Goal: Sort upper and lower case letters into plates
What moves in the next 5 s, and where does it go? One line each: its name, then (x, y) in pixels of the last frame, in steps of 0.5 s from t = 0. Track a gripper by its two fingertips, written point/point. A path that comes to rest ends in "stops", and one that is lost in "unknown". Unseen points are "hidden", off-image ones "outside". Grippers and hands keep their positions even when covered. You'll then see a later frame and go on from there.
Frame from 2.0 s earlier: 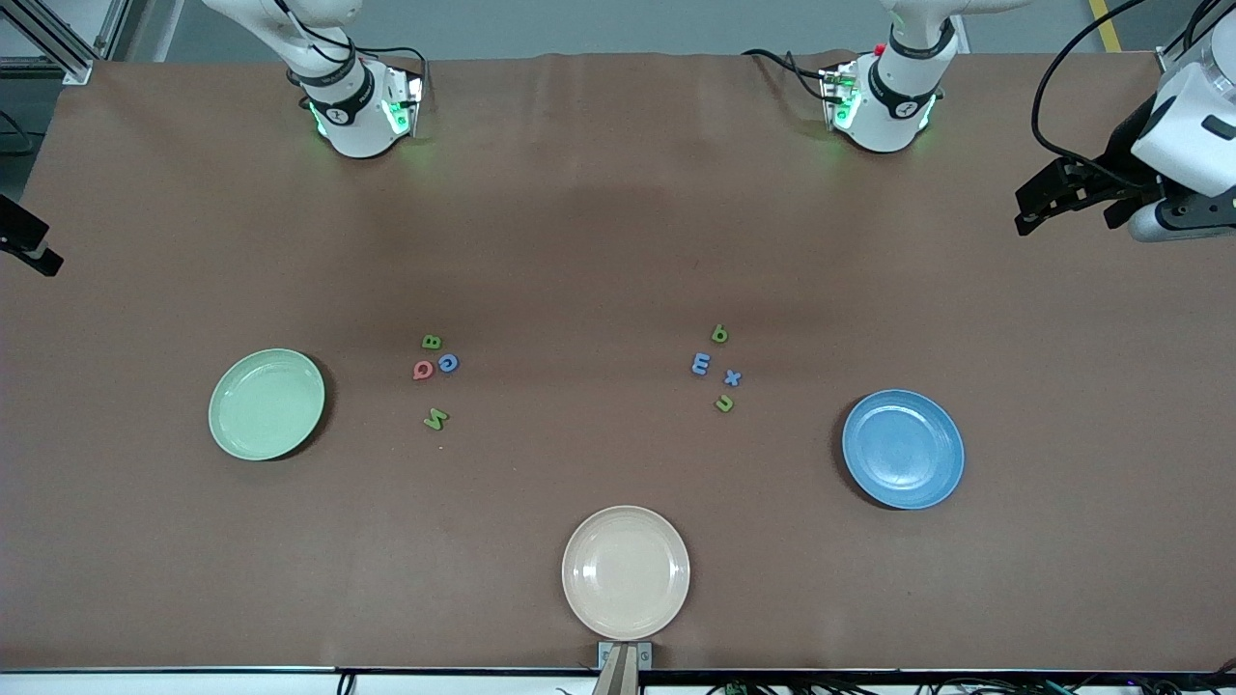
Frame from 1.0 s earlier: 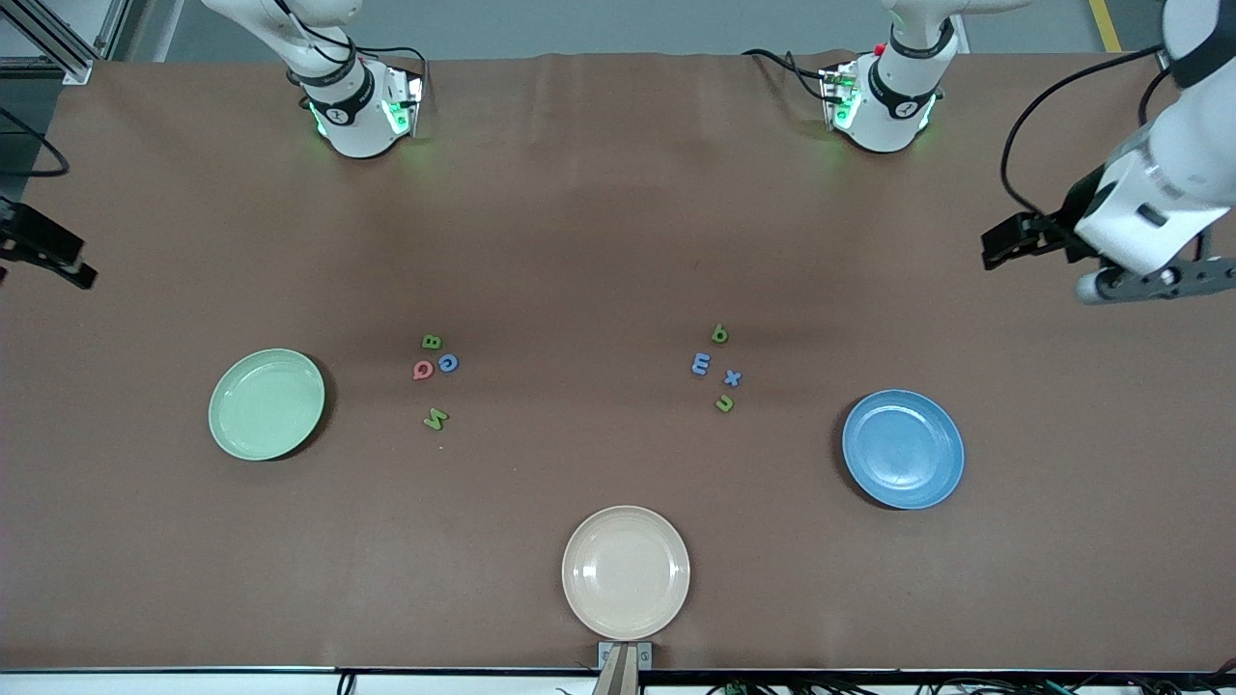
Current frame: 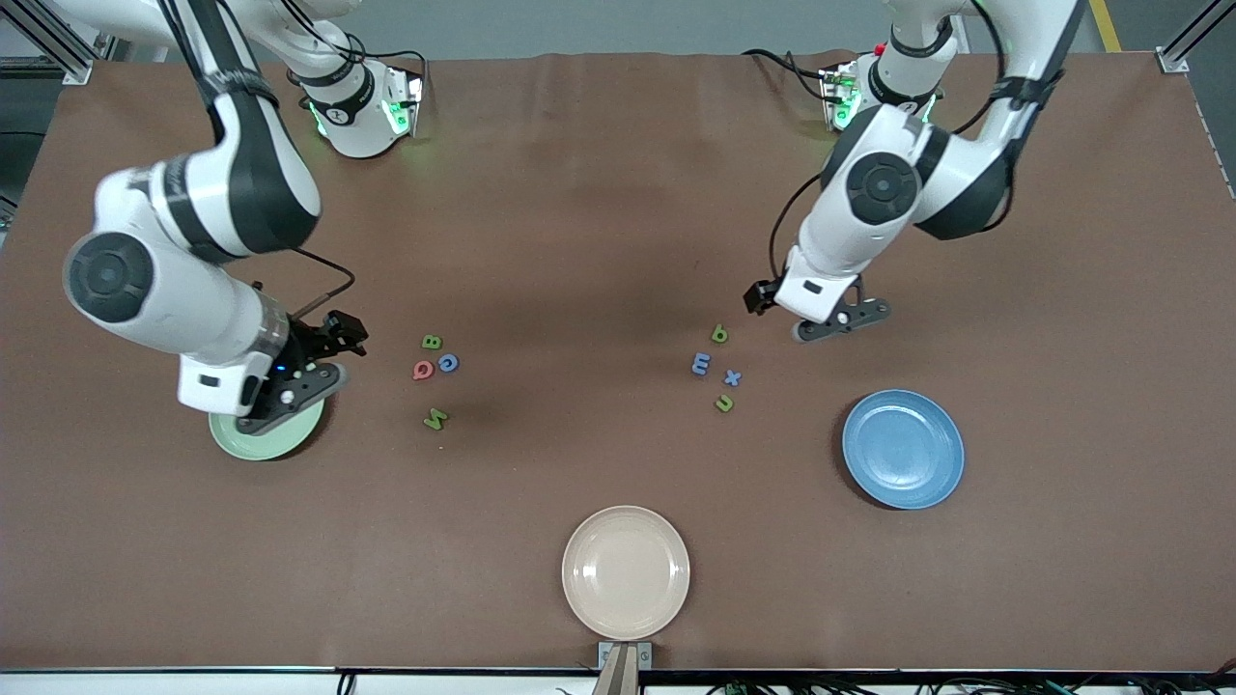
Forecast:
green letter N: (435, 419) (435, 419) (435, 419) (435, 419) (435, 419) (435, 419) (435, 419) hidden hidden (263, 386) (268, 388)
robot's left gripper: (763, 311)/(816, 295) (720, 317)/(763, 295) (708, 341)/(748, 317) (702, 343)/(737, 318) (707, 347)/(737, 324) (711, 343)/(723, 334) (726, 362)/(737, 353) (857, 412)/(871, 402) (910, 415)/(924, 406) (896, 428)/(925, 409) (810, 418)/(849, 386)
robot's right gripper: (301, 384)/(358, 350) (390, 407)/(430, 366) (419, 427)/(453, 387) (423, 431)/(455, 393) (421, 436)/(449, 401) (431, 430)/(442, 415) (388, 429)/(399, 413) (264, 397)/(278, 383) (235, 387)/(250, 376) (257, 391)/(273, 383) (247, 391)/(285, 379)

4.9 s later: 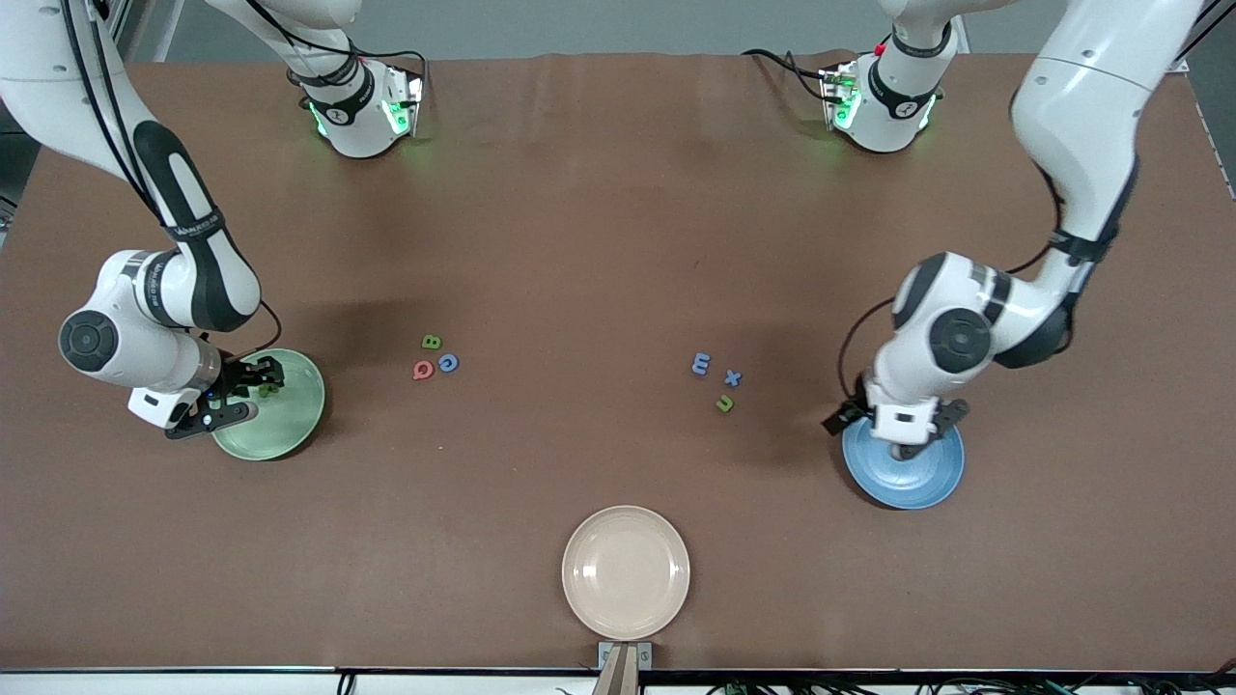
blue letter G: (448, 363) (448, 363) (448, 363) (448, 363) (448, 363) (448, 363) hidden hidden hidden (273, 400) (284, 409)
robot's left gripper: (833, 424)/(872, 392) (751, 395)/(789, 363) (717, 379)/(750, 357) (715, 382)/(745, 363) (719, 383)/(746, 366) (723, 384)/(745, 370) (728, 388)/(743, 379) (795, 421)/(810, 411) (892, 432)/(906, 422) (877, 434)/(898, 419) (841, 432)/(886, 404)
robot's right gripper: (249, 392)/(280, 382) (320, 374)/(375, 362) (418, 369)/(468, 360) (438, 362)/(484, 352) (438, 362)/(481, 353) (450, 362)/(471, 357) (450, 360)/(468, 356) (395, 368)/(414, 362) (252, 394)/(271, 387) (267, 399)/(286, 393) (273, 405)/(291, 401)

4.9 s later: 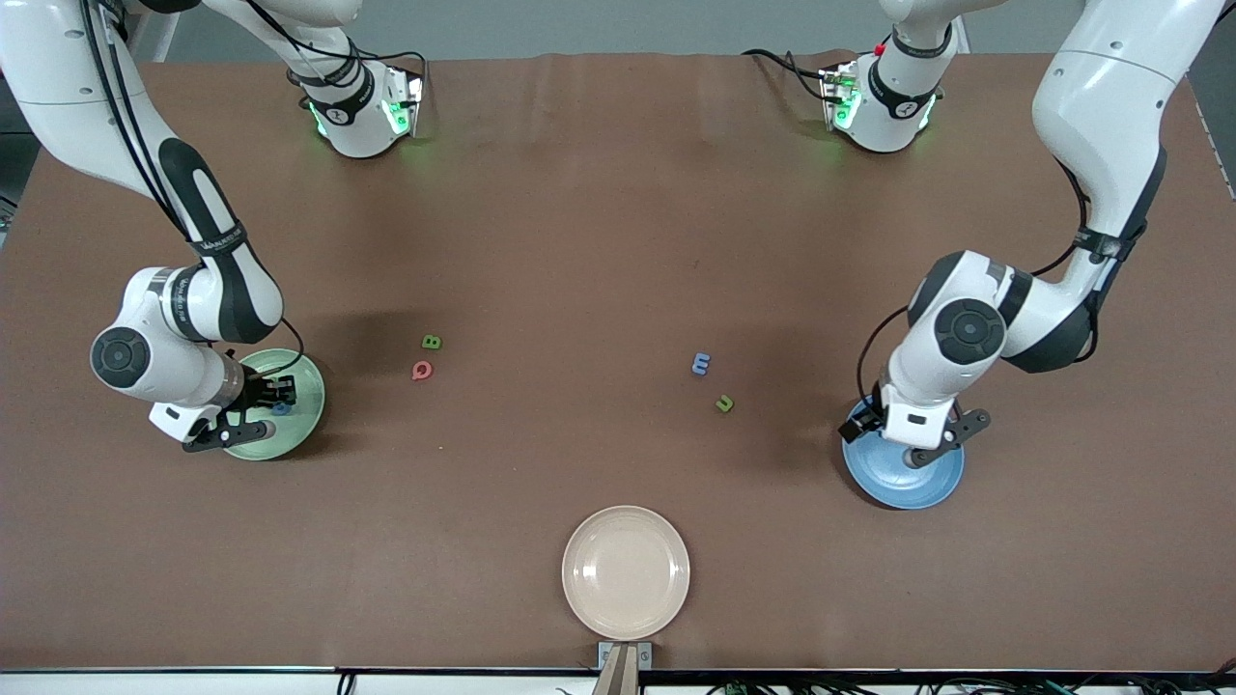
red letter Q: (423, 369) (423, 369) (423, 369) hidden hidden hidden (423, 369) (423, 369) (423, 369) (392, 382) (333, 396)
robot's left gripper: (854, 436)/(898, 408) (762, 413)/(804, 384) (719, 416)/(753, 382) (721, 418)/(746, 391) (717, 413)/(738, 392) (720, 409)/(729, 399) (725, 423)/(735, 413) (766, 441)/(777, 431) (834, 454)/(847, 446) (871, 454)/(885, 447) (885, 453)/(898, 446)
robot's right gripper: (274, 404)/(292, 400) (256, 409)/(303, 398) (368, 375)/(419, 372) (374, 366)/(423, 371) (387, 366)/(434, 376) (399, 364)/(444, 373) (410, 360)/(451, 369) (413, 363)/(445, 370) (422, 367)/(439, 371) (415, 369)/(433, 373) (325, 393)/(345, 392)

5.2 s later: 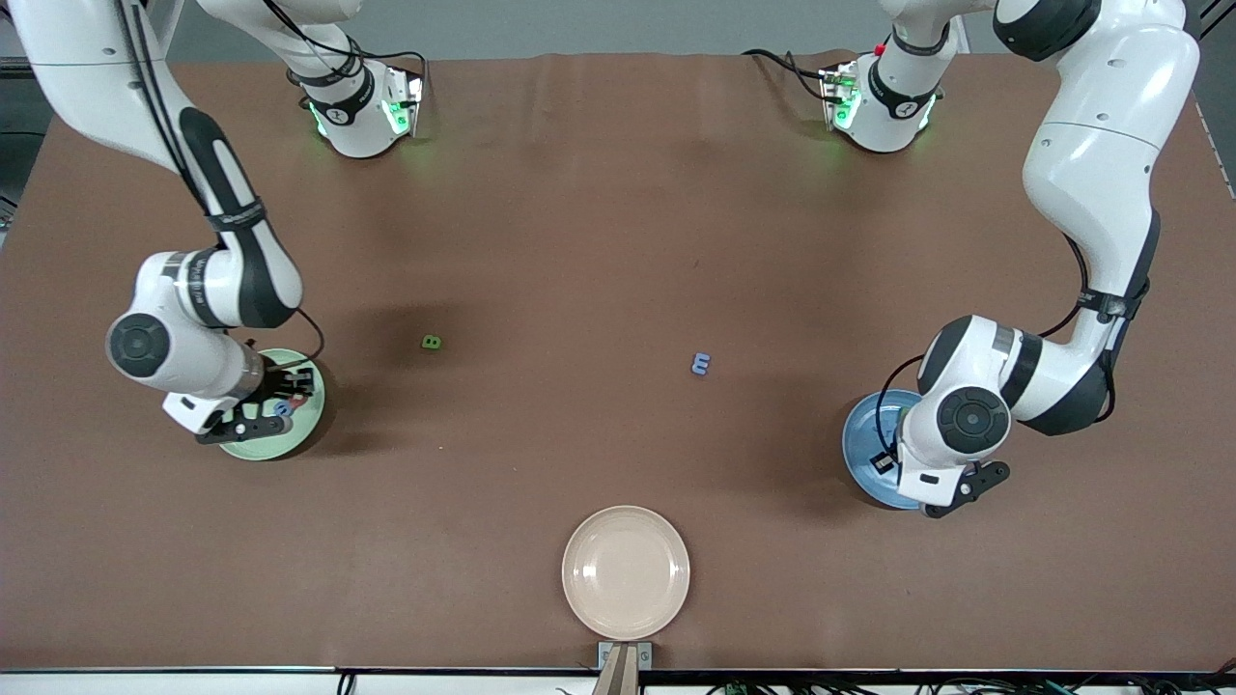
robot's left gripper: (893, 455)/(911, 444) (829, 459)/(871, 425) (692, 401)/(732, 368) (692, 398)/(721, 360) (697, 392)/(716, 350) (700, 387)/(714, 351) (693, 381)/(704, 356) (698, 384)/(708, 367) (734, 426)/(747, 409) (813, 454)/(830, 438) (888, 463)/(908, 449)
robot's right gripper: (288, 395)/(308, 392) (269, 396)/(290, 389) (285, 392)/(333, 380) (362, 369)/(411, 364) (397, 351)/(445, 350) (399, 342)/(447, 342) (405, 342)/(445, 342) (412, 341)/(446, 341) (417, 343)/(443, 342) (421, 344)/(440, 344) (408, 340)/(427, 339)

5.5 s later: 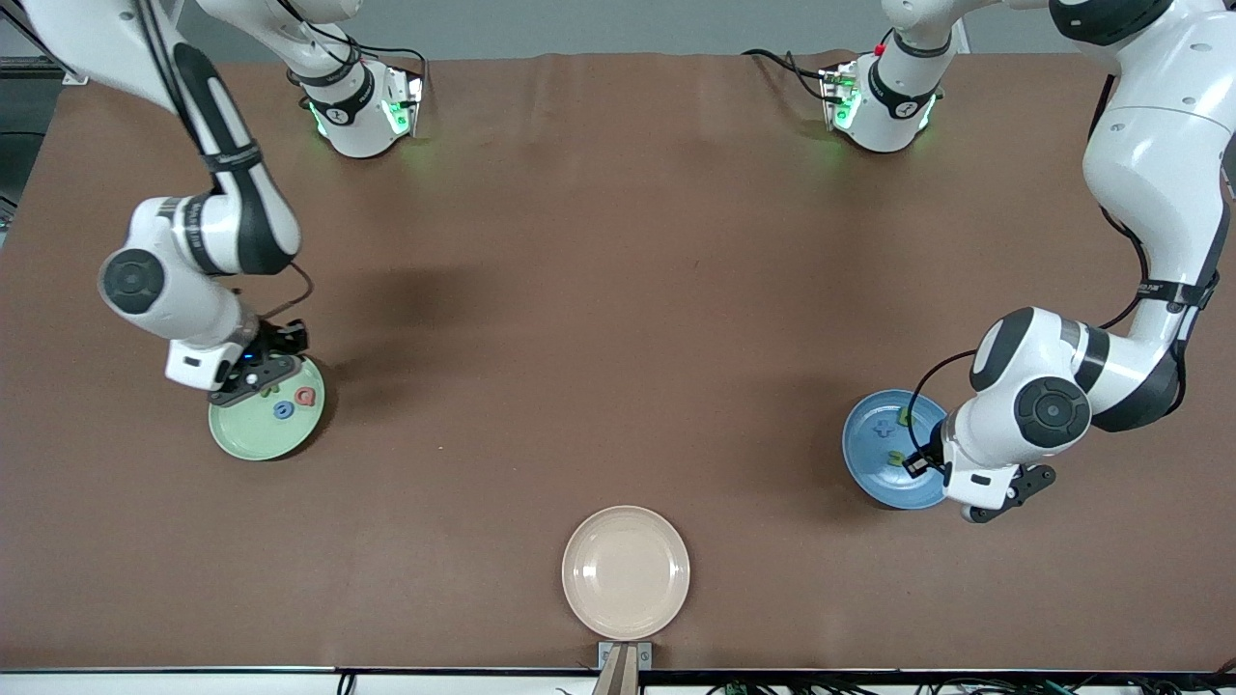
robot's left gripper: (916, 462)/(936, 450) (912, 469)/(949, 446) (927, 462)/(981, 439) (993, 441)/(1049, 420) (1009, 412)/(1076, 391) (998, 377)/(1069, 357) (1019, 319)/(1096, 299) (1072, 294)/(1148, 273) (1095, 282)/(1170, 260) (1101, 262)/(1179, 246) (1020, 236)/(1099, 231)
robot's right gripper: (282, 368)/(300, 358) (276, 378)/(291, 365) (282, 378)/(296, 363) (237, 376)/(280, 343) (178, 279)/(237, 266) (96, 217)/(168, 211) (57, 204)/(137, 199) (64, 221)/(144, 217) (62, 223)/(144, 220) (46, 232)/(128, 229) (68, 270)/(147, 268)

